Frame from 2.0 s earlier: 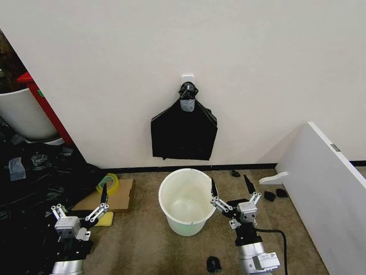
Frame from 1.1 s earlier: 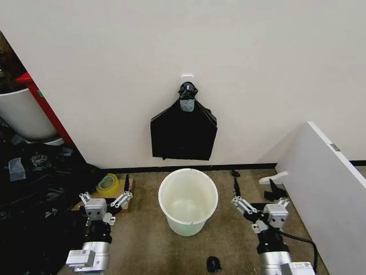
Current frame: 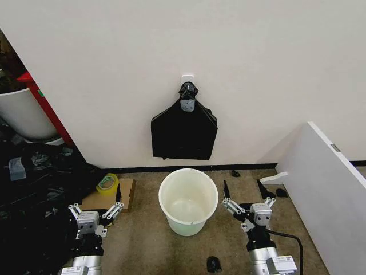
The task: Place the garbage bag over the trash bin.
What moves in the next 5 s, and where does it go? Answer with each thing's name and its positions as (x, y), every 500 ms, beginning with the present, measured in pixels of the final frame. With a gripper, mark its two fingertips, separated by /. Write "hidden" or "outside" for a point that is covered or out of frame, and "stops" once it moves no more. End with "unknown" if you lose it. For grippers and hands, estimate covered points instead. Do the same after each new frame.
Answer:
robot's left gripper: (86, 187)/(118, 186) (87, 193)/(117, 191) (95, 190)/(124, 190) (93, 190)/(123, 189) (92, 191)/(122, 189) (91, 190)/(120, 188) (87, 192)/(117, 190) (88, 192)/(117, 190) (88, 196)/(117, 194) (87, 199)/(117, 196) (84, 197)/(114, 193)
robot's right gripper: (255, 180)/(226, 182) (253, 185)/(225, 186) (252, 184)/(225, 186) (253, 183)/(225, 184) (253, 184)/(225, 185) (253, 184)/(225, 186) (246, 182)/(220, 183) (225, 157)/(206, 158) (201, 129)/(186, 129) (196, 117)/(181, 116) (194, 108)/(182, 105)

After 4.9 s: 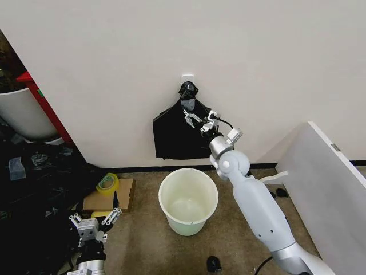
black garbage bag: (185, 127) (185, 127) (185, 127) (188, 126) (189, 130) (190, 137) (188, 140) stops
robot's left gripper: (84, 197)/(114, 193) (84, 197)/(114, 193) (84, 198)/(114, 193) (88, 197)/(117, 193) (93, 195)/(121, 192) (94, 196)/(122, 192) (93, 196)/(122, 192) (95, 196)/(123, 193) (96, 195)/(124, 192) stops
robot's right gripper: (196, 110)/(183, 106) (188, 105)/(183, 104) (188, 105)/(188, 105) (187, 133)/(187, 133) (185, 166)/(185, 166) (184, 185)/(183, 185) (179, 201)/(179, 201) (180, 205)/(180, 206) (180, 210)/(180, 210) (179, 214)/(179, 214) (180, 209)/(180, 209)

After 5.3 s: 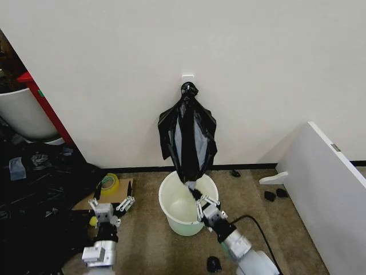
robot's left gripper: (102, 185)/(129, 183) (135, 141)/(159, 148) (168, 132)/(190, 136) (171, 136)/(190, 137) (177, 140)/(188, 140) (174, 138)/(174, 138) (173, 132)/(173, 131) (168, 135)/(168, 135) (169, 137)/(169, 137) (169, 134)/(169, 134) (168, 138)/(168, 138)
robot's right gripper: (190, 188)/(190, 188) (190, 179)/(190, 179) (190, 181)/(190, 181) (191, 182)/(191, 182) (193, 182)/(193, 182) (195, 181)/(195, 181) (211, 177)/(203, 183) (224, 158)/(203, 164) (209, 146)/(192, 147) (201, 146)/(193, 146) (194, 146)/(194, 146)

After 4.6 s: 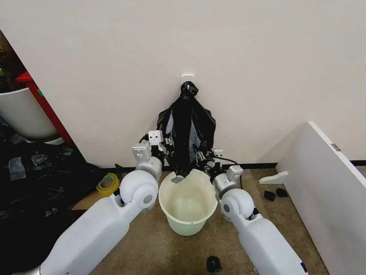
black garbage bag: (186, 136) (185, 140) (183, 145) (182, 159) (184, 178) (186, 188) (188, 193) (188, 200) (187, 208) stops
robot's left gripper: (169, 134)/(169, 134) (166, 138)/(166, 138) (152, 139)/(152, 139) (153, 145)/(154, 145) (156, 165)/(156, 165) (162, 178)/(162, 178) (161, 185)/(161, 185) (149, 195)/(149, 195) (145, 200)/(145, 200) (143, 198)/(143, 198) (137, 201)/(137, 201)
robot's right gripper: (199, 145)/(194, 145) (197, 146)/(197, 146) (206, 153)/(206, 153) (205, 163)/(205, 163) (211, 184)/(211, 184) (215, 189)/(214, 189) (219, 196)/(219, 196) (226, 212)/(226, 212) (222, 224)/(222, 224) (220, 228)/(220, 228) (221, 223)/(221, 223)

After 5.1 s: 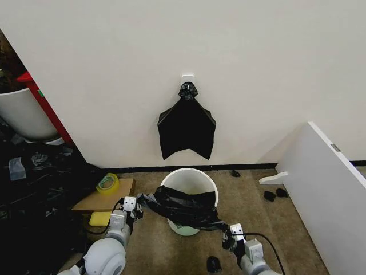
robot's left gripper: (138, 199)/(138, 199) (130, 199)/(142, 201) (126, 201)/(148, 204) (120, 194)/(143, 196) (123, 195)/(146, 198) (117, 192)/(141, 194) (97, 195)/(124, 195) (98, 204)/(125, 204) (101, 212)/(128, 212) (108, 214)/(135, 213) (108, 212)/(135, 211)
robot's right gripper: (221, 222)/(221, 222) (231, 230)/(220, 234) (235, 219)/(213, 230) (241, 216)/(221, 233) (233, 232)/(220, 261) (253, 201)/(233, 216) (240, 173)/(222, 180) (213, 178)/(200, 189) (205, 169)/(194, 181) (194, 172)/(189, 180) (190, 176)/(189, 177)

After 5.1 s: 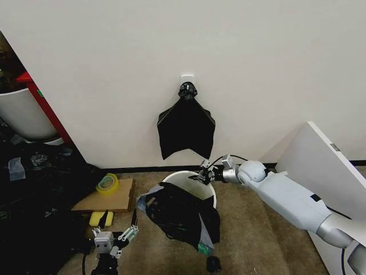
black garbage bag: (182, 215) (180, 210) (182, 207) (184, 206) (180, 201) (176, 195) (177, 195) (178, 195) stops
white plastic trash bin: (186, 203) (188, 198) (192, 196) (197, 197) (195, 196) stops
robot's left gripper: (108, 212)/(134, 211) (104, 210)/(130, 208) (108, 207)/(134, 205) (109, 204)/(135, 202) (110, 202)/(136, 201) (112, 202)/(138, 201) (115, 203)/(140, 202) (116, 203)/(141, 201) (120, 204)/(145, 203) (122, 204)/(147, 203) (123, 204)/(148, 203)
robot's right gripper: (190, 177)/(189, 177) (197, 174)/(197, 174) (206, 174)/(205, 174) (218, 178)/(217, 178) (216, 182)/(216, 182) (214, 182)/(213, 182) (214, 184)/(211, 183) (236, 176)/(218, 176) (197, 179)/(176, 184) (190, 184)/(178, 188) (190, 184)/(189, 184)

